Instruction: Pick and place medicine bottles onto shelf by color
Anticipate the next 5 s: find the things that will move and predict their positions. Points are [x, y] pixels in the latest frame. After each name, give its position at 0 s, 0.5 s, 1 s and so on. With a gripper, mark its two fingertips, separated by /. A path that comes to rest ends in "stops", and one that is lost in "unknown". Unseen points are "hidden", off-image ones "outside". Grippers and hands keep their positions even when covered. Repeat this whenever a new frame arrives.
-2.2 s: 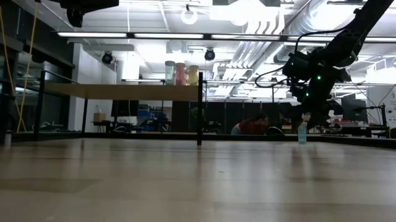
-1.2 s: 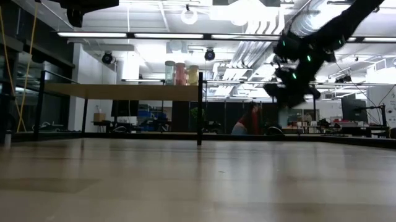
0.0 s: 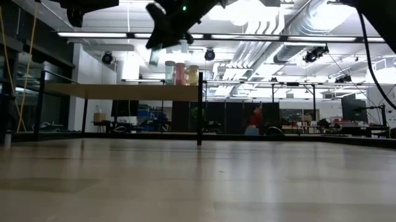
green medicine bottle: [155, 55] [163, 65] [166, 70] [168, 74] [169, 74] [169, 75] hidden hidden hidden hidden hidden
robot's left gripper: [119, 1]/[119, 1] [119, 1]/[119, 1] [119, 1]/[119, 1] [119, 1]/[119, 1] [119, 1]/[119, 1] [119, 1]/[119, 1] [119, 1]/[119, 1] [119, 2]/[119, 2] outside [144, 30]/[145, 28] [37, 88]/[27, 86]
robot's right gripper: [148, 47]/[152, 48] [156, 59]/[160, 60] [159, 63]/[164, 64] [159, 63]/[164, 64] [159, 64]/[164, 64] [159, 64]/[165, 65] [158, 51]/[166, 52] [223, 37]/[228, 38] [271, 44]/[271, 54] [270, 36]/[269, 47] [270, 36]/[269, 47]

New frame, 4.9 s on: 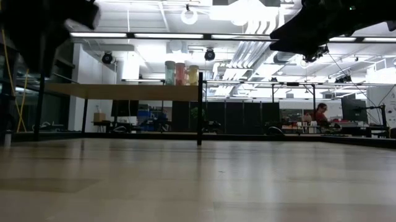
green medicine bottle: hidden hidden hidden hidden hidden [4, 101] [140, 10] [154, 62] [161, 75] [166, 77] [167, 78]
robot's left gripper: [48, 77]/[36, 73] outside outside outside outside outside [135, 9]/[137, 4] [152, 60]/[155, 60] [160, 77]/[164, 77] [165, 76]/[168, 76] [165, 76]/[169, 75]

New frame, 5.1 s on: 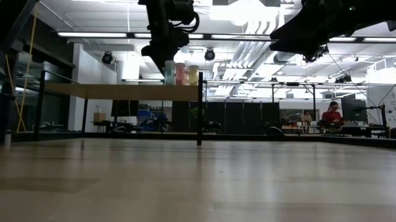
robot's left gripper: [165, 76]/[169, 75] [165, 76]/[170, 75] [166, 70]/[171, 69] [159, 49]/[163, 48] [155, 79]/[155, 79] [164, 82]/[164, 82] [156, 73]/[156, 73] [154, 3]/[154, 3] outside outside outside
robot's right gripper: [270, 37]/[269, 47] [270, 37]/[269, 47] [270, 37]/[269, 47] [270, 37]/[269, 48] [270, 40]/[270, 50] [270, 40]/[270, 50] [271, 40]/[270, 51] [271, 41]/[270, 51] [272, 9]/[265, 26] outside/[386, 39] outside

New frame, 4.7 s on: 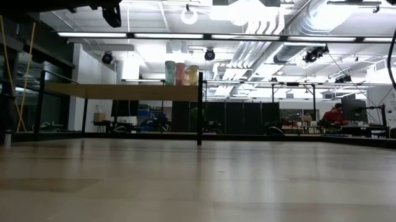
green medicine bottle: hidden hidden hidden hidden hidden [353, 15] hidden hidden [159, 17] [160, 19] [161, 21]
robot's left gripper: outside outside outside outside outside outside outside outside outside [155, 8]/[155, 8] [157, 16]/[157, 16]
robot's right gripper: outside outside outside outside outside outside outside outside [167, 13]/[169, 17] [161, 11]/[164, 15] [157, 8]/[160, 11]

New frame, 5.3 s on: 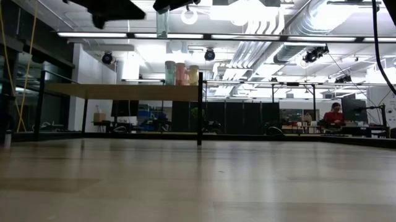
green medicine bottle: [162, 23] [166, 26] [164, 55] [166, 64] [168, 72] hidden hidden hidden hidden hidden hidden
robot's left gripper: [147, 16]/[147, 16] [121, 8]/[121, 8] [121, 7]/[121, 7] [121, 9]/[121, 9] [121, 9]/[121, 9] [121, 8]/[121, 8] [121, 8]/[121, 8] [121, 8]/[121, 8] [120, 10]/[120, 10] [121, 8]/[121, 8] outside
robot's right gripper: [157, 8]/[159, 11] [161, 17]/[165, 18] [160, 47]/[164, 49] [161, 65]/[166, 66] [165, 70]/[169, 71] [165, 71]/[169, 72] [164, 70]/[168, 72] [163, 70]/[170, 73] [171, 35]/[177, 38] [219, 30]/[222, 35] [254, 15]/[254, 25]

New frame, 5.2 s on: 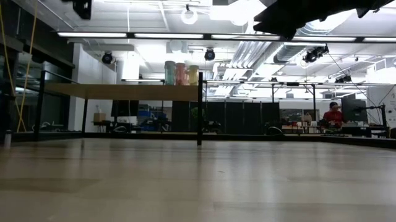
robot's left gripper: outside [108, 44]/[108, 44] [106, 51]/[106, 51] stops
robot's right gripper: [253, 19]/[253, 28] [254, 19]/[253, 28] [277, 25]/[274, 35] [309, 29]/[304, 41] [307, 52]/[302, 60] [306, 58]/[302, 65] stops

